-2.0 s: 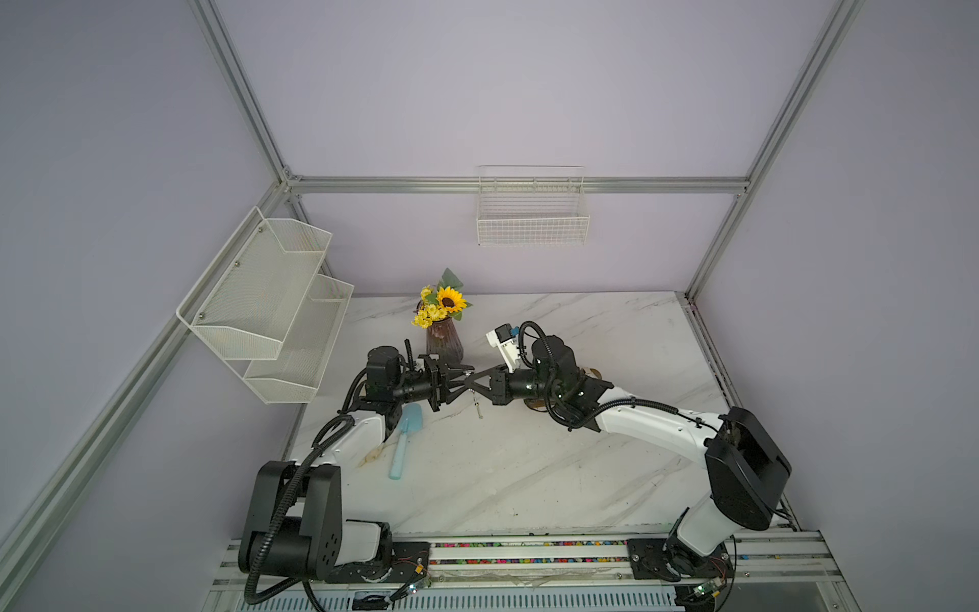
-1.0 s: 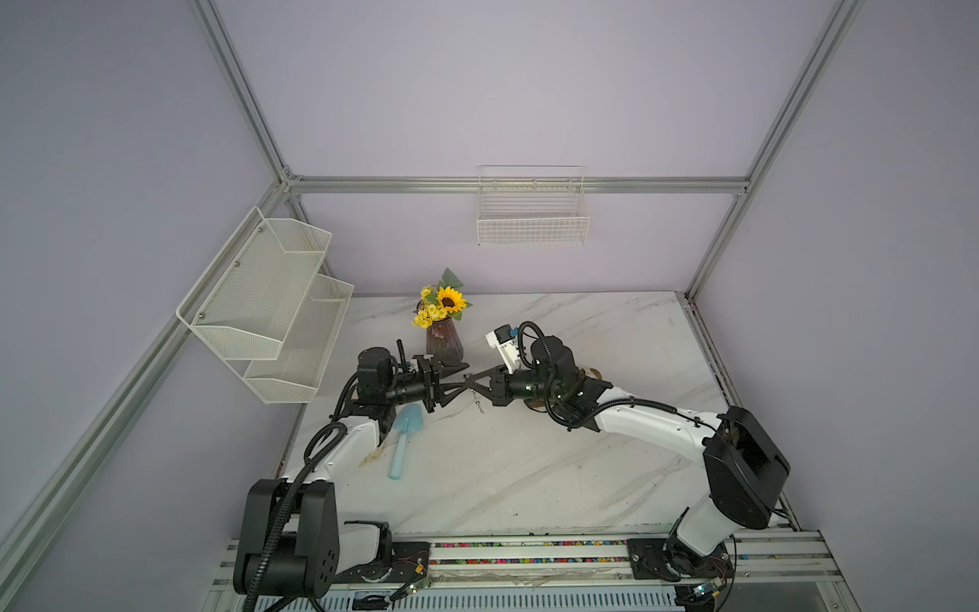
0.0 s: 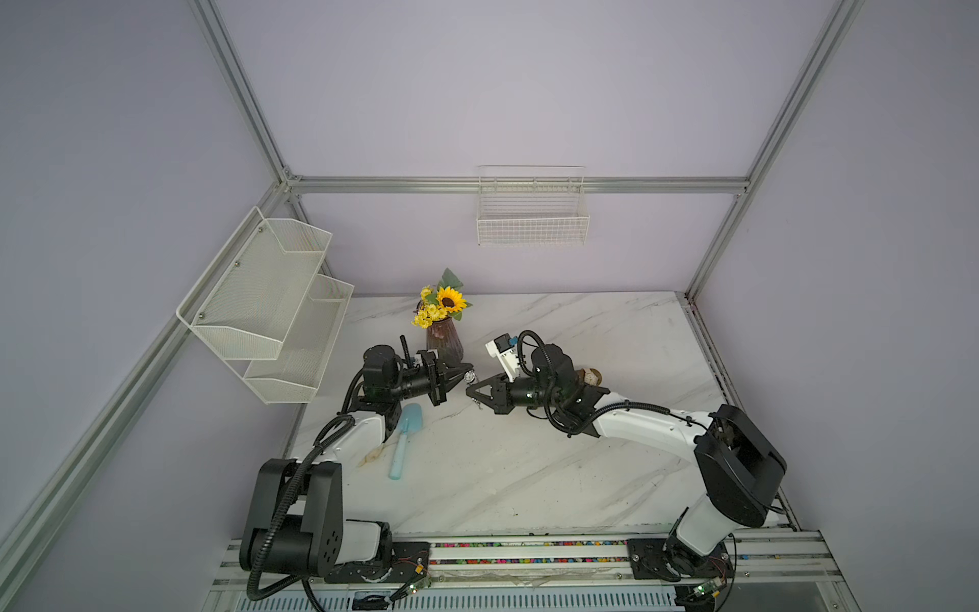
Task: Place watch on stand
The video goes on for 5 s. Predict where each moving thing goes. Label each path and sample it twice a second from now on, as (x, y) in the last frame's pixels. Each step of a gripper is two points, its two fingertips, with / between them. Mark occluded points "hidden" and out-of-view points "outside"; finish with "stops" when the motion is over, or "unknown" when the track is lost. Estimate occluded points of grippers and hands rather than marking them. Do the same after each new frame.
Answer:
small silver wristwatch: (473, 387) (477, 400) (477, 392) (475, 382) (473, 387) (474, 378) (478, 373) (477, 373) (476, 376) (488, 395) (497, 382)
robot's left gripper: (472, 369)/(472, 366) (472, 359)/(471, 356) (473, 371)/(469, 354) (473, 372)/(469, 355) (480, 376)/(477, 359) (484, 371)/(481, 359) (484, 359)/(484, 357) (484, 356)/(484, 355) (484, 361)/(484, 359) (494, 382)/(494, 381) (501, 373)/(501, 371)
robot's right gripper: (467, 392)/(468, 392) (469, 397)/(470, 396) (473, 385)/(473, 384) (473, 367)/(474, 367) (468, 378)/(469, 377) (471, 376)/(472, 375) (475, 382)/(476, 381) (475, 394)/(480, 390) (488, 400)/(495, 396) (542, 364)/(545, 363) (574, 354)/(578, 355)

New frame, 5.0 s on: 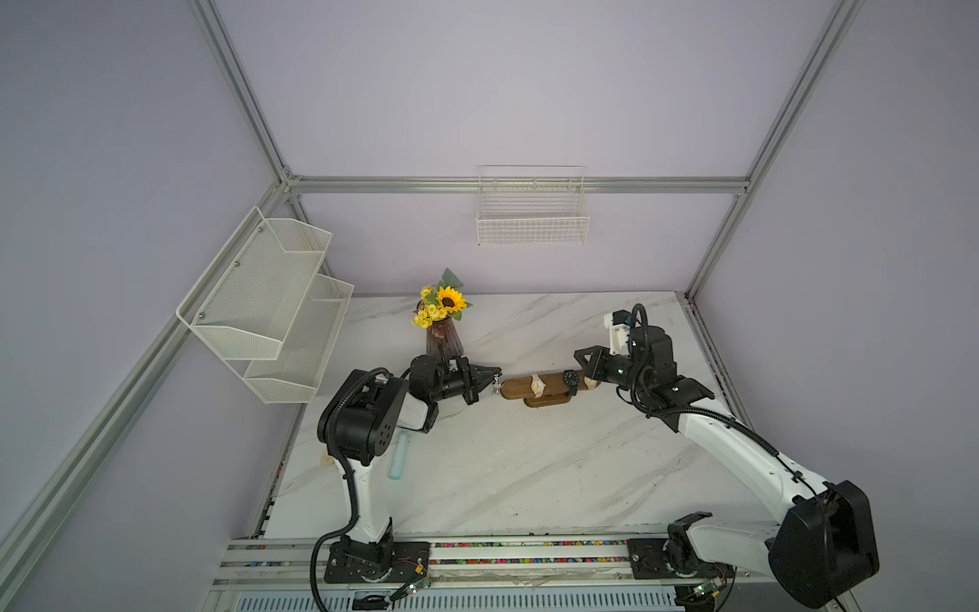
small silver wristwatch: (497, 382) (506, 379) (505, 384) (505, 389) (508, 389) (513, 389) (514, 390) (516, 390) (517, 392) stops
robot's left gripper: (501, 373)/(501, 371) (512, 370)/(512, 369) (511, 373)/(511, 372) (509, 380)/(509, 378) (512, 379)/(512, 378) (517, 381)/(517, 380) (522, 371)/(522, 370) (512, 375)/(511, 361) (509, 388)/(510, 365) (505, 382)/(508, 353) (492, 402)/(500, 374)
robot's right gripper: (574, 354)/(578, 355) (590, 359)/(594, 361) (594, 358)/(597, 359) (594, 361)/(598, 362) (594, 364)/(597, 365) (593, 367)/(594, 367) (592, 368)/(594, 369) (592, 368)/(594, 369) (592, 368)/(594, 369) (593, 370)/(595, 371) (596, 369)/(603, 372)

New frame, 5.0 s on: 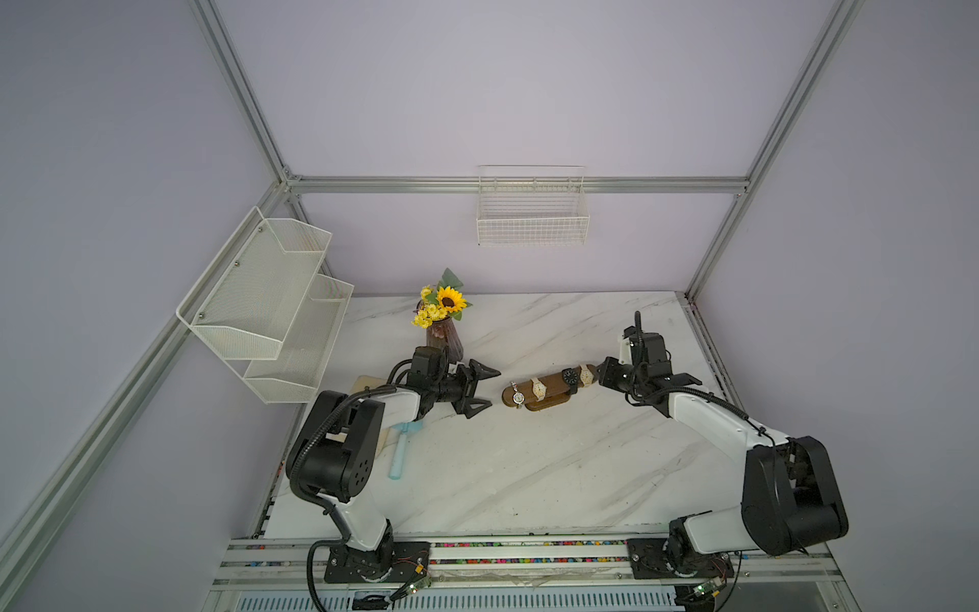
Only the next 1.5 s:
robot's left gripper: (492, 402)/(500, 374) (485, 392)/(494, 385) (405, 377)/(444, 372) (364, 382)/(402, 375)
robot's right gripper: (596, 369)/(603, 372) (612, 374)/(618, 377) (616, 364)/(653, 373) (610, 369)/(647, 371)

